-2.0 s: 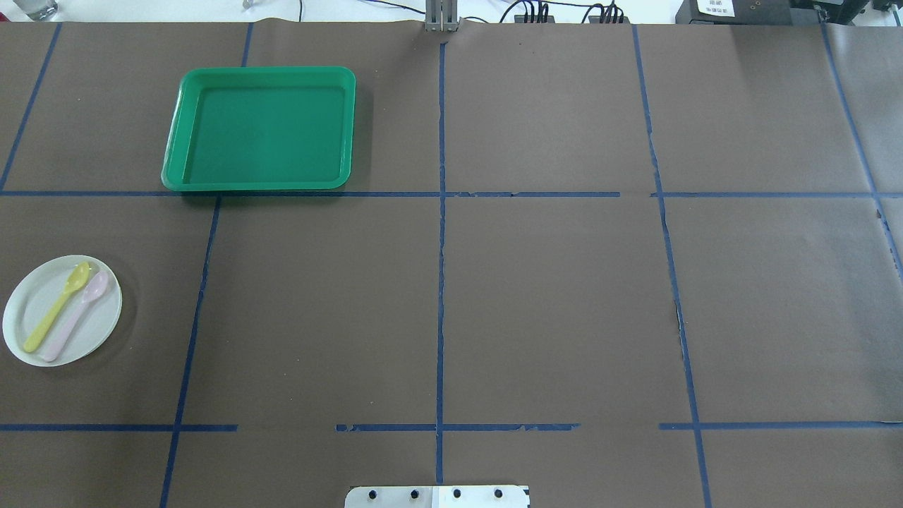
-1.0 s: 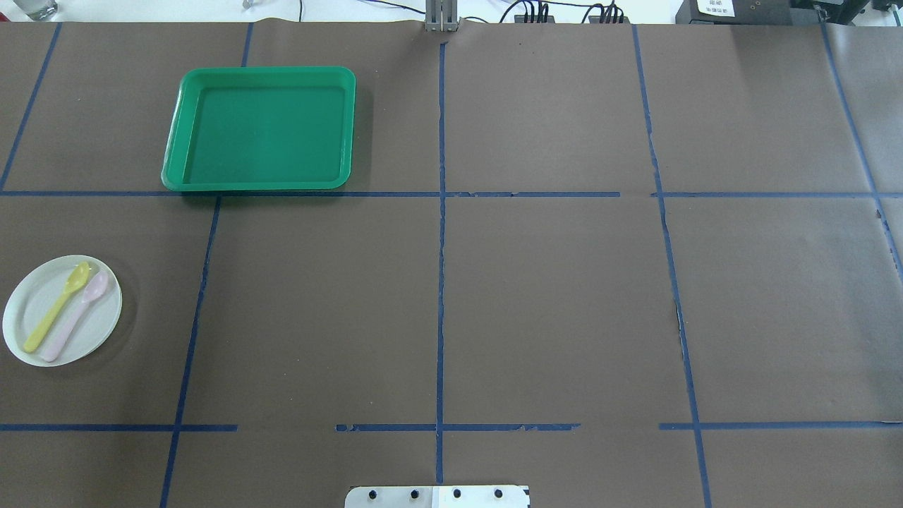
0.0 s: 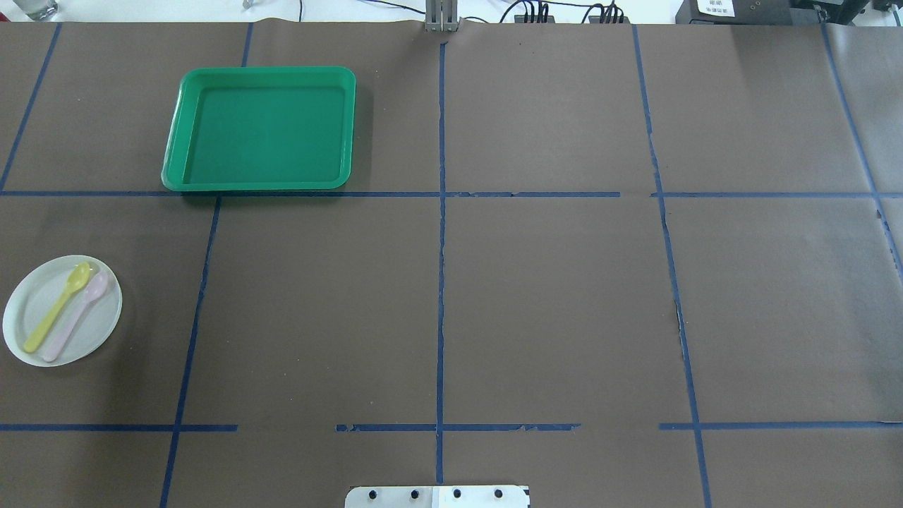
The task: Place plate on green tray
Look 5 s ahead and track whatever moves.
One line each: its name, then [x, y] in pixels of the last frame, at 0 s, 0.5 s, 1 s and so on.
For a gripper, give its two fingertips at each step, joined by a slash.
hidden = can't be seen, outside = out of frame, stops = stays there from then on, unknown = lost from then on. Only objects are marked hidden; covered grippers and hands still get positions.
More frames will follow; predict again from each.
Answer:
white plate: [62, 310] [62, 310] [62, 310] [62, 310] [62, 310] [62, 310] [84, 302] [106, 294] [144, 257] [196, 179] [218, 142]
yellow plastic spoon: [59, 305] [59, 305] [59, 305] [59, 305] [59, 305] [59, 305] [80, 297] [102, 290] [139, 254] [192, 181] [213, 143]
pink plastic spoon: [76, 315] [76, 315] [76, 315] [76, 315] [76, 315] [76, 315] [101, 305] [126, 295] [165, 257] [217, 178] [238, 139]
black robot gripper: outside [20, 268]/[3, 277] [24, 280]/[6, 287] [28, 290]/[11, 297] [32, 296]/[19, 302] [32, 298]/[28, 302] [45, 292]/[41, 296] [59, 285]/[54, 291] [93, 254]/[89, 259] [147, 188]/[143, 194] [171, 155]/[167, 160]

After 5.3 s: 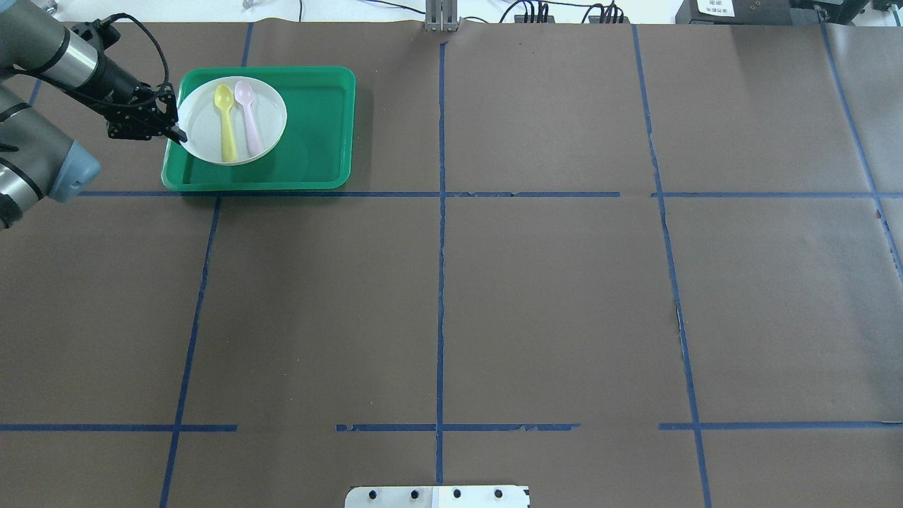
white plate: [231, 120] [247, 108] [271, 127] stops
yellow plastic spoon: [226, 120] [241, 108] [267, 128] stops
pink plastic spoon: [250, 116] [264, 102] [286, 123] stops
black robot gripper: [186, 135]/[182, 140] [205, 124]/[200, 129] [229, 142]/[221, 149] [215, 127]/[190, 143] [138, 137]/[104, 155] [68, 174]/[31, 182] outside outside outside outside outside

